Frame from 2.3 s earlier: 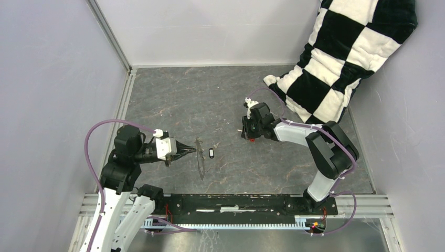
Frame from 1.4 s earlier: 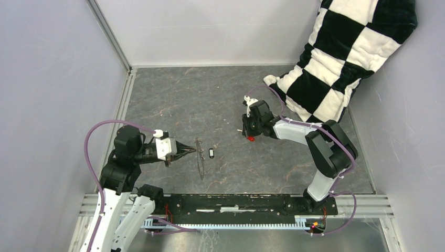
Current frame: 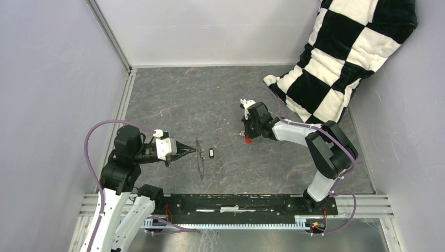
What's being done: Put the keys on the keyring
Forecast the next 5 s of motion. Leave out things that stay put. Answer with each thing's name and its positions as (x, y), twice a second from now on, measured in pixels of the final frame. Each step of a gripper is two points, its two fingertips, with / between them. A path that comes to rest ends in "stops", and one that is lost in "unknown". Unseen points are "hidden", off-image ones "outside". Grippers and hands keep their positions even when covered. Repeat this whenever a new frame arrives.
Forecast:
key with red tag: (245, 138) (236, 150) (237, 154) (238, 154) (237, 153) (237, 153) (236, 153) (236, 154) (231, 156) (221, 160) (225, 165)
robot's right gripper: (246, 134)/(246, 134) (236, 147)/(236, 147) (235, 151)/(238, 148) (239, 145)/(252, 132) (237, 151)/(246, 142) (235, 149)/(241, 143) (234, 153)/(238, 148) (235, 150)/(235, 150) (235, 151)/(235, 151) (214, 155)/(214, 155) (217, 158)/(217, 158)

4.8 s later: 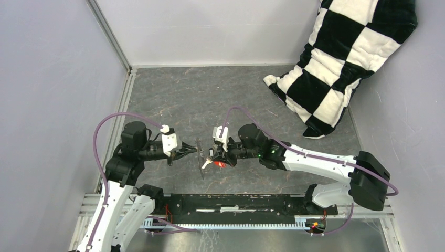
key with red tag: (214, 164) (240, 166) (241, 162) (239, 160) stops
robot's right gripper: (212, 159)/(212, 159) (238, 162)/(238, 162) (236, 160)/(239, 154) (237, 157)/(240, 151) (236, 160)/(238, 156) (237, 158)/(238, 155) (235, 157)/(237, 154) stops

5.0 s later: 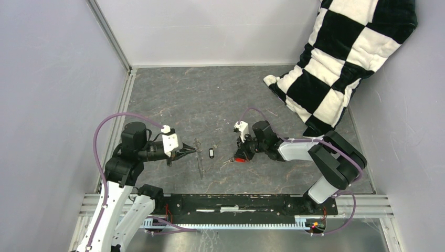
key with red tag: (237, 160) (228, 156) (216, 153) (204, 151) (198, 152) (198, 151) (198, 150) (199, 150) (200, 148) (203, 145) (206, 142)
large metal keyring: (200, 157) (200, 157) (201, 157) (200, 157) (200, 157) (200, 157) (200, 157) (199, 156) (200, 154) (202, 152) (204, 149)
robot's left gripper: (196, 149)/(196, 149) (197, 149)/(197, 149) (197, 148)/(197, 148) (196, 148)/(196, 148) (195, 147)/(195, 147) (195, 148)/(195, 148) (195, 148)/(195, 148) (194, 147)/(194, 147) (194, 146)/(194, 146) (197, 142)/(197, 142) (201, 138)/(201, 138)
robot's right gripper: (234, 156)/(234, 156) (231, 156)/(231, 156) (212, 151)/(212, 151) (200, 147)/(200, 147) (195, 147)/(195, 147) (195, 145)/(195, 145) (196, 144)/(196, 144) (195, 143)/(195, 143) (199, 142)/(199, 142) (201, 139)/(201, 139) (203, 146)/(205, 137)

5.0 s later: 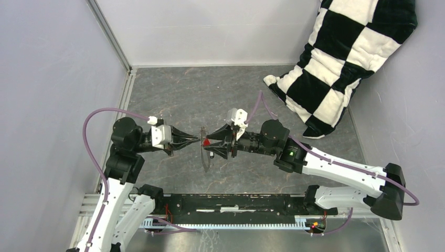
key with red tag: (207, 142) (207, 148) (206, 149) (206, 148) (206, 147) (204, 149) (204, 150) (205, 144) (206, 132) (206, 133) (205, 137)
large metal keyring: (204, 149) (204, 154) (204, 155) (204, 155) (203, 155) (201, 155) (199, 155) (199, 149) (203, 138) stops
robot's left gripper: (201, 138)/(201, 138) (201, 142)/(201, 142) (201, 142)/(201, 142) (200, 144)/(200, 145) (199, 141)/(199, 147) (199, 141)/(199, 143) (198, 145)/(198, 145) (203, 139)/(203, 139) (200, 124)/(200, 124) stops
robot's right gripper: (204, 147)/(206, 137) (205, 145)/(206, 131) (200, 145)/(200, 139) (201, 141)/(201, 141) (201, 139)/(201, 139) (200, 143)/(200, 143) (198, 145)/(198, 145) (205, 144)/(208, 128) (211, 131)/(217, 117) (207, 128)/(209, 118) (205, 129)/(205, 128)

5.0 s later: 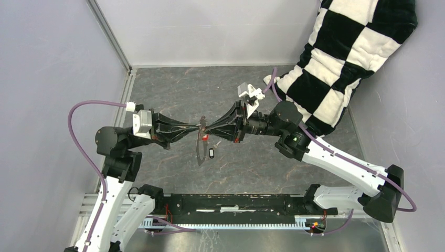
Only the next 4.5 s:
large metal keyring: (202, 141) (201, 142) (201, 143) (202, 145) (202, 145) (204, 150) (204, 153) (203, 157) (202, 153) (205, 141)
robot's left gripper: (199, 125)/(199, 125) (198, 124)/(198, 124) (199, 127)/(199, 127) (199, 129)/(199, 129) (200, 130)/(200, 130) (200, 133)/(200, 142) (198, 139)/(199, 144) (199, 143)/(199, 143) (200, 141)/(200, 141) (200, 126)/(200, 126)
robot's right gripper: (205, 129)/(205, 129) (205, 132)/(205, 129) (204, 126)/(203, 114) (202, 130)/(201, 125) (201, 128)/(201, 128) (200, 130)/(200, 130) (200, 142)/(200, 142) (198, 142)/(198, 142) (200, 144)/(202, 132) (209, 138)/(214, 124)

